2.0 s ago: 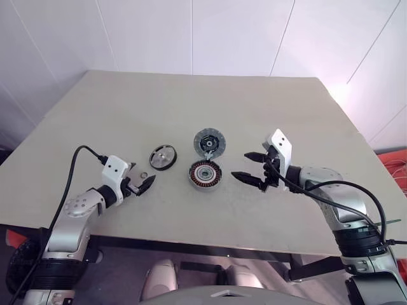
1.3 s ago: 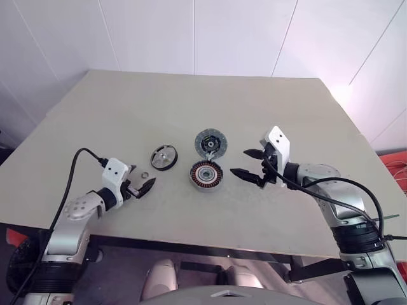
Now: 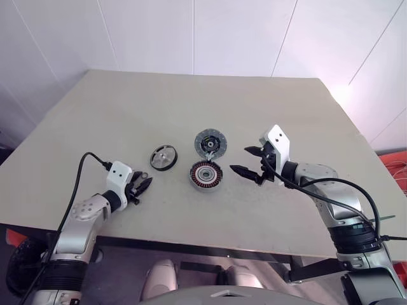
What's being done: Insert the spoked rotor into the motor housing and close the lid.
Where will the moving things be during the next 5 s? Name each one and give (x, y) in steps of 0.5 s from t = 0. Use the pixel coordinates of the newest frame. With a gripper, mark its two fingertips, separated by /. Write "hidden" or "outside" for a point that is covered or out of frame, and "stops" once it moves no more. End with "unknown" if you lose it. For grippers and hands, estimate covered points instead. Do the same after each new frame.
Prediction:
left gripper: (142, 172)/(153, 177) (144, 173)/(151, 176) (149, 172)/(153, 175) (165, 167)/(168, 169) (183, 160)/(185, 163) (196, 159)/(199, 162) (204, 163)/(206, 167) (207, 167)/(210, 171) stops

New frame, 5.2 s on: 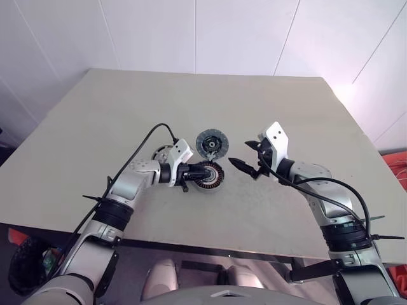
left gripper: (208, 170)/(211, 174) (210, 169)/(212, 173) (208, 166)/(212, 174) (206, 160)/(214, 172) (206, 157)/(213, 165) (208, 163)/(210, 166) (207, 169)/(208, 171) (206, 169)/(208, 172) (209, 166)/(211, 169) (206, 173)/(207, 175) (206, 174)/(207, 177)

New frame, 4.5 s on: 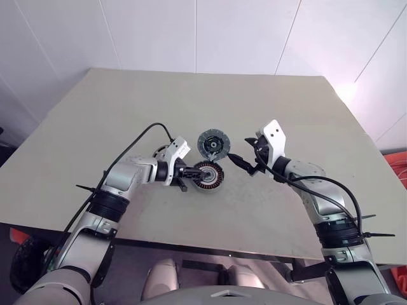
left gripper: (206, 173)/(207, 175) (206, 174)/(207, 177) (207, 173)/(208, 176) (210, 168)/(211, 171) (199, 167)/(200, 169) (162, 159)/(163, 162) (158, 164)/(159, 167) (163, 166)/(164, 171) (161, 162)/(163, 167) (162, 155)/(163, 160) (163, 152)/(164, 157)

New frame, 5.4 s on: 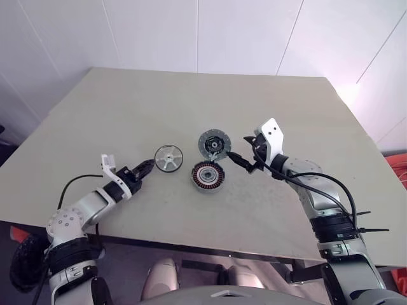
spoked rotor: (169, 158) (169, 158) (171, 157) (170, 156) (169, 156) (169, 152) (173, 145) (204, 147) (209, 158) (211, 164) (211, 168)
left gripper: (154, 159)/(155, 163) (157, 160)/(158, 163) (163, 158)/(164, 161) (174, 157)/(175, 161) (169, 156)/(169, 159) (167, 152)/(169, 155) (170, 145)/(171, 149) (200, 146)/(200, 151) (205, 157)/(205, 162) (207, 162)/(207, 167) (207, 164)/(206, 171)
right gripper: (244, 137)/(226, 152) (243, 137)/(226, 151) (244, 137)/(226, 151) (244, 137)/(226, 151) (244, 137)/(226, 151) (244, 137)/(226, 151) (244, 137)/(227, 151) (246, 138)/(229, 153) (251, 145)/(234, 161) (249, 152)/(235, 172) (251, 150)/(236, 170)

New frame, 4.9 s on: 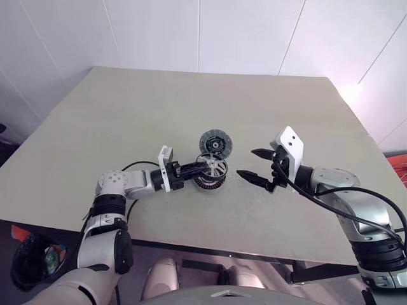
spoked rotor: (211, 167) (210, 172) (210, 174) (209, 174) (209, 175) (209, 175) (209, 175) (208, 174) (201, 168) (205, 173) (206, 175)
motor housing with copper coils: (209, 177) (209, 177) (209, 177) (209, 177) (209, 177) (209, 177) (209, 177) (208, 176) (200, 172) (205, 176) (206, 177)
left gripper: (207, 165)/(207, 170) (208, 161)/(202, 177) (207, 160)/(201, 173) (207, 157)/(204, 165) (210, 160)/(209, 163) (208, 163)/(208, 166) (213, 159)/(212, 161) (216, 174)/(215, 178) (207, 164)/(206, 170) (197, 158)/(196, 159) (191, 152)/(191, 154)
right gripper: (251, 151)/(236, 171) (251, 147)/(236, 166) (250, 145)/(235, 164) (248, 143)/(233, 162) (247, 142)/(232, 161) (247, 140)/(231, 158) stops

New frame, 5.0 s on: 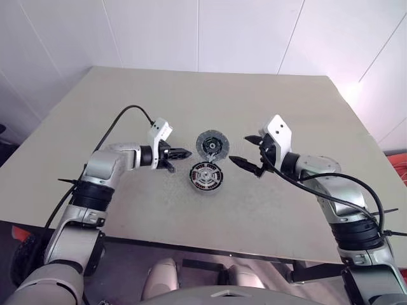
spoked rotor: (206, 175) (206, 175) (206, 175) (206, 174) (206, 174) (206, 174) (205, 174) (213, 173) (222, 172) (201, 161) (183, 162)
motor housing with copper coils: (206, 177) (206, 177) (206, 177) (206, 177) (206, 177) (206, 176) (205, 176) (213, 175) (222, 175) (200, 165) (183, 164)
round grey motor lid: (212, 146) (212, 146) (212, 146) (213, 145) (213, 144) (212, 144) (209, 144) (219, 144) (231, 144) (221, 144) (205, 138)
left gripper: (191, 152)/(191, 154) (184, 154)/(184, 156) (182, 154)/(182, 156) (183, 153)/(182, 155) (182, 154)/(181, 156) (181, 152)/(180, 154) (181, 151)/(180, 152) (181, 151)/(180, 153) (181, 152)/(181, 154) (179, 150)/(178, 152) (175, 151)/(174, 153)
right gripper: (244, 138)/(229, 157) (243, 151)/(233, 166) (228, 151)/(229, 170) (210, 173)/(219, 190) (209, 178)/(218, 193) (211, 177)/(217, 191) (212, 176)/(216, 189) (219, 175)/(223, 188) (228, 175)/(232, 187) (203, 163)/(203, 177) (196, 154)/(201, 177)

